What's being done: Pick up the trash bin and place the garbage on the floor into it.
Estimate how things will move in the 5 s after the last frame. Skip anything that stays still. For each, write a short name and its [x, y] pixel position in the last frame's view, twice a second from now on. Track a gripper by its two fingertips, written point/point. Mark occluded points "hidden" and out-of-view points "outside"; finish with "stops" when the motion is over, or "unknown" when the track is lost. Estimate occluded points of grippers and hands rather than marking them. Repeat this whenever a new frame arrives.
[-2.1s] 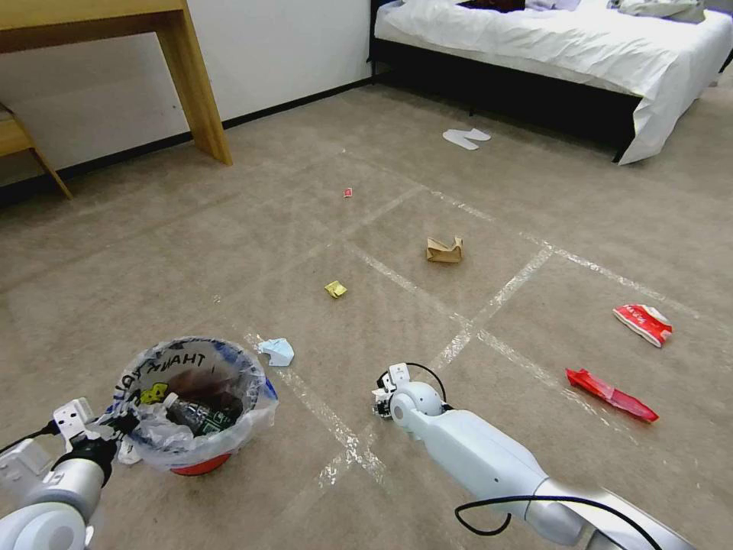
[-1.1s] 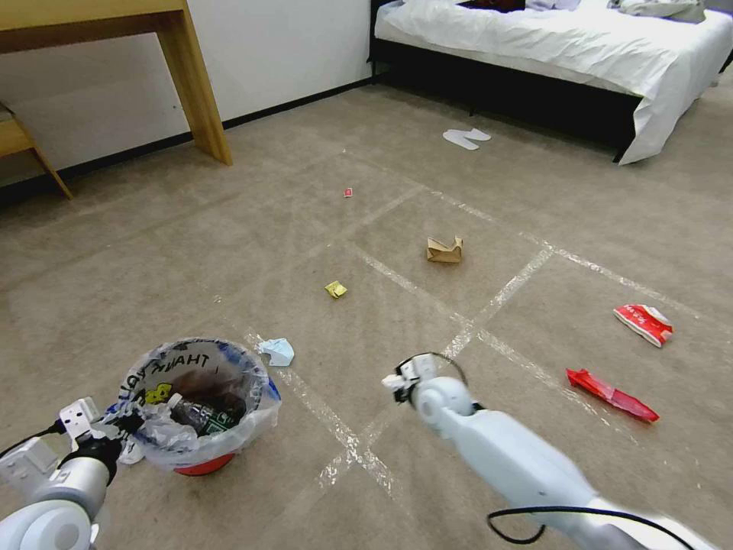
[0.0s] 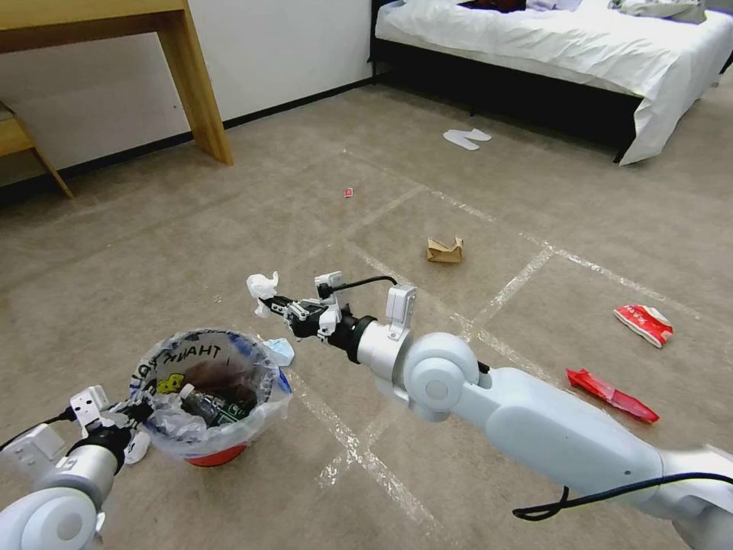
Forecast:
crumpled white tissue: [262, 291] [253, 307] [228, 335] [204, 361] [193, 368] [202, 369] [219, 389] [236, 409] [233, 406] [230, 403] [226, 404]
robot's left gripper: [153, 385]/[155, 383] [152, 382]/[154, 381] [154, 384]/[156, 382] [152, 382]/[155, 381] [152, 382]/[154, 381] [152, 383]/[154, 382] [151, 384]/[154, 382] [150, 385]/[153, 384] [150, 387]/[152, 385] [144, 382]/[147, 381] [138, 381]/[141, 379]
robot's right gripper: [265, 298]/[265, 298] [255, 315]/[255, 315] [236, 348]/[236, 348] [210, 368]/[210, 369] [201, 374]/[200, 374] [221, 353]/[195, 372] [230, 352]/[186, 383] [220, 311]/[170, 335] [230, 208]/[175, 212] [436, 116]/[397, 104] [643, 204]/[578, 198]

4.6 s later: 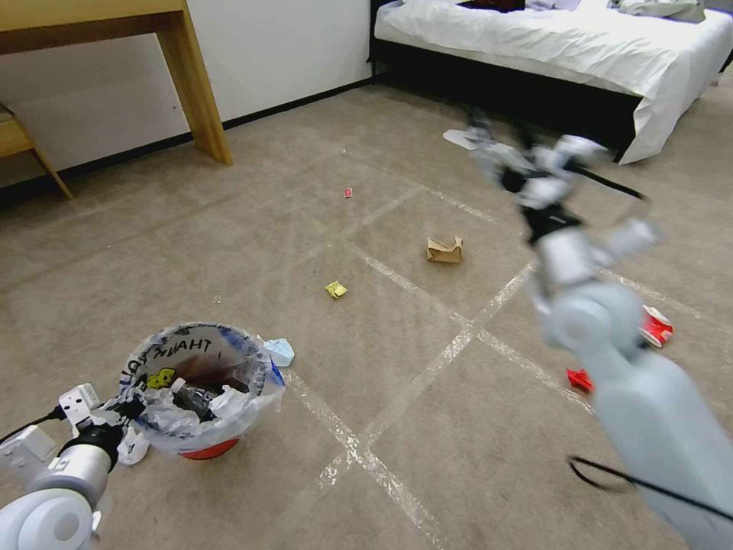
red trash bin with plastic liner: [202, 388] [197, 391] [198, 392] [193, 394] [181, 398] [170, 402] [163, 400] [157, 399] stops
crumpled white tissue: [229, 402] [225, 405] [226, 406] [221, 407] [210, 410] [199, 412] [194, 411] [189, 409] stops
light blue face mask: [276, 352] [276, 352] [276, 352] [276, 357] [275, 366] [274, 375] [274, 375] [273, 378] [271, 386] [269, 396] [268, 408]
robot's left gripper: [143, 380]/[145, 379] [137, 381]/[139, 379] [142, 382]/[144, 381] [138, 383]/[140, 382] [121, 386]/[123, 385] [109, 391]/[111, 389] [98, 393]/[101, 391] [92, 390]/[95, 388] stops
robot's right gripper: [501, 115]/[458, 106] [644, 235]/[579, 228] [623, 280]/[562, 271] [590, 286]/[533, 281] [588, 284]/[531, 278] [589, 284]/[532, 278] [589, 284]/[532, 278] [589, 283]/[532, 277] [587, 281]/[530, 276] [578, 282]/[523, 277] [569, 283]/[515, 278]

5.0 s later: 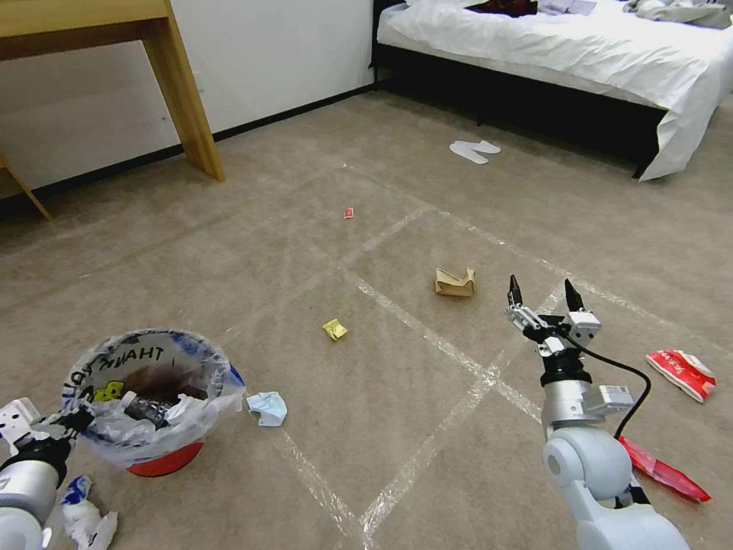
red trash bin with plastic liner: [152, 400] [148, 400] [150, 400] [154, 399] [159, 399] [157, 402] [123, 415] [112, 415] stops
crumpled white tissue: [184, 410] [181, 409] [182, 409] [186, 409] [189, 409] [187, 411] [158, 423] [149, 423] stops
light blue face mask: [268, 408] [266, 418] [265, 425] [264, 430] [264, 435] stops
robot's left gripper: [88, 392]/[91, 390] [87, 392]/[90, 390] [82, 391]/[84, 389] [85, 392]/[87, 390] [95, 390]/[98, 388] [92, 393]/[95, 391] [59, 407]/[62, 405] [44, 409]/[47, 407] stops
robot's right gripper: [569, 283]/[515, 278] [566, 282]/[512, 277] [565, 281]/[511, 276] [554, 269]/[501, 267] [496, 257]/[449, 264] [373, 280]/[333, 295] [292, 349]/[251, 374] [281, 375]/[242, 403] [286, 396]/[248, 424] [303, 400]/[267, 425] [307, 387]/[273, 410]

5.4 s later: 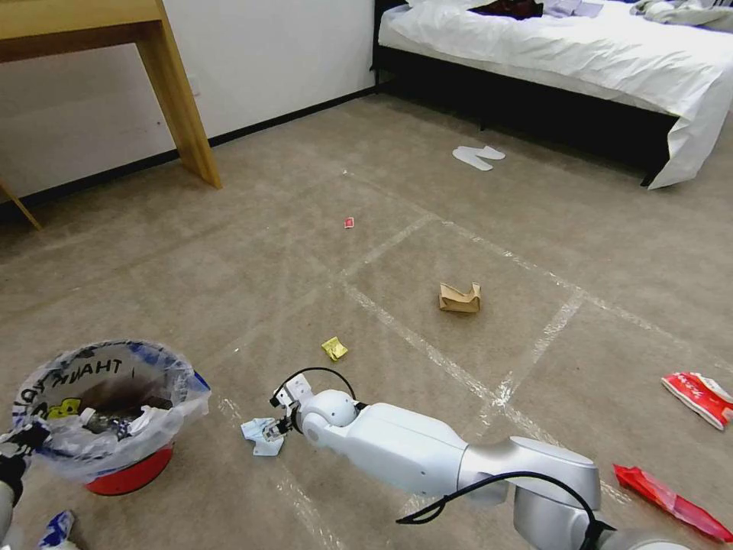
red trash bin with plastic liner: [111, 414] [109, 411] [110, 409] [111, 408] [112, 408] [111, 409] [114, 407] [117, 404] [122, 401] [128, 399] [131, 401]
crumpled white tissue: [148, 421] [147, 418] [148, 416] [149, 415] [150, 415] [149, 416] [152, 413] [155, 411] [160, 408] [165, 407] [168, 409]
light blue face mask: [263, 437] [263, 437] [263, 437] [263, 437] [263, 437] [263, 437] [263, 437] [264, 435] [266, 429] [265, 427] [255, 424]
robot's left gripper: [41, 410]/[44, 407] [38, 408]/[41, 406] [41, 407]/[44, 405] [41, 405]/[44, 403] [42, 405]/[45, 403] [42, 406]/[45, 404] [45, 403]/[48, 401] [45, 403]/[48, 401] [53, 401]/[56, 399] [59, 398]/[62, 396] [63, 399]/[66, 397]
robot's right gripper: [301, 401]/[267, 426] [292, 408]/[259, 436] [292, 409]/[260, 437] [295, 410]/[264, 439] [292, 418]/[264, 447] [285, 413]/[257, 446] [296, 413]/[269, 446] [297, 411]/[273, 444] [292, 415]/[280, 431] [284, 425]/[283, 427] [278, 427]/[278, 427]

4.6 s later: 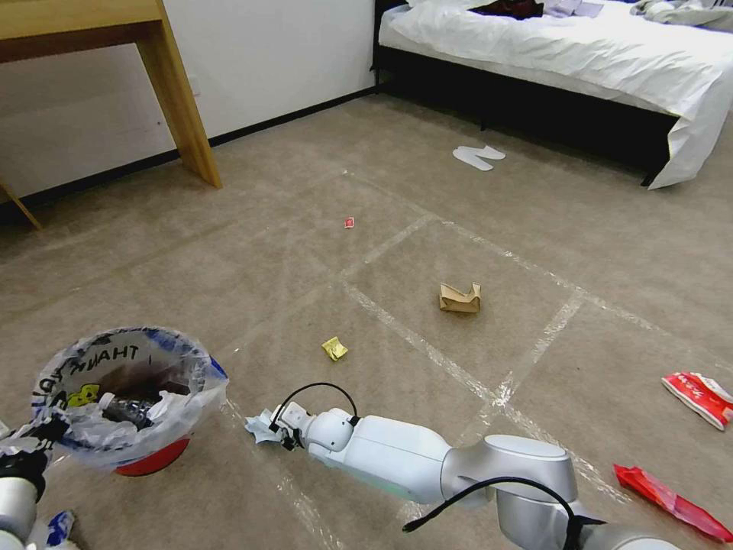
red trash bin with plastic liner: [129, 399] [132, 401] [136, 404] [141, 407] [147, 411] [148, 410] [148, 409] [150, 409] [152, 403] stops
crumpled white tissue: [166, 407] [169, 410] [172, 413] [175, 416] [179, 419] [180, 418] [180, 417] [183, 417] [186, 410] hidden hidden
light blue face mask: [265, 427] [252, 423] [249, 415] [253, 403] [256, 391] [272, 375] [278, 334] [239, 302] [155, 335] [127, 409] [129, 419]
robot's left gripper: [61, 398]/[64, 396] [63, 399]/[66, 397] [70, 401]/[73, 399] [80, 402]/[82, 400] [84, 404]/[86, 402] [84, 403]/[86, 401] [84, 402]/[87, 400] [86, 402]/[89, 400] [89, 394]/[91, 392] stops
robot's right gripper: [284, 426]/[283, 426] [275, 427]/[275, 427] [250, 405]/[250, 405] [256, 392]/[256, 392] [270, 379]/[270, 379] [286, 363]/[286, 363] [300, 321]/[300, 321] [268, 279]/[268, 280] [181, 298]/[181, 298] [138, 394]/[137, 394] [145, 386]/[145, 386]

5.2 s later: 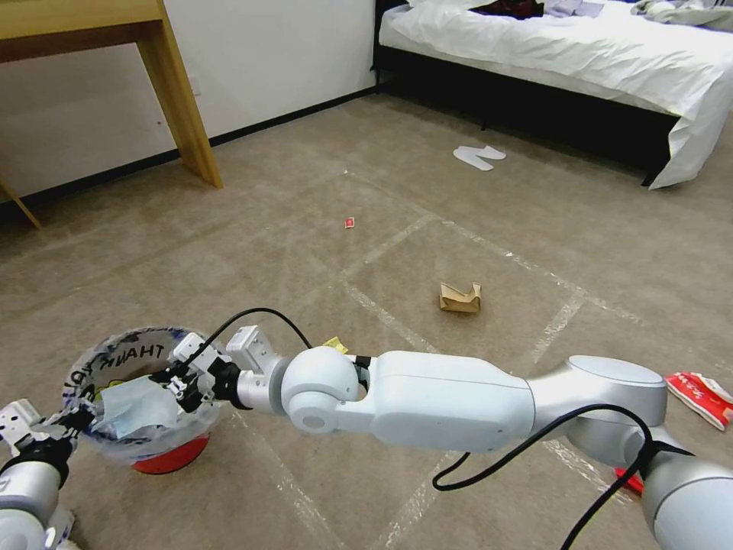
light blue face mask: [139, 406] [153, 393] [174, 398] [190, 410] [183, 409] stops
robot's left gripper: [89, 391]/[92, 389] [89, 391]/[91, 389] [91, 393]/[94, 391] [92, 394]/[95, 392] [81, 393]/[84, 391] [74, 393]/[76, 391] [78, 389]/[81, 387] stops
robot's right gripper: [155, 377]/[155, 377] [169, 364]/[169, 364] [173, 356]/[165, 365] [160, 327]/[123, 359] [261, 152]/[201, 158] [494, 134]/[445, 127] [605, 254]/[546, 249] [580, 284]/[523, 280] [573, 286]/[517, 281] [569, 286]/[513, 282] [566, 289]/[510, 285]

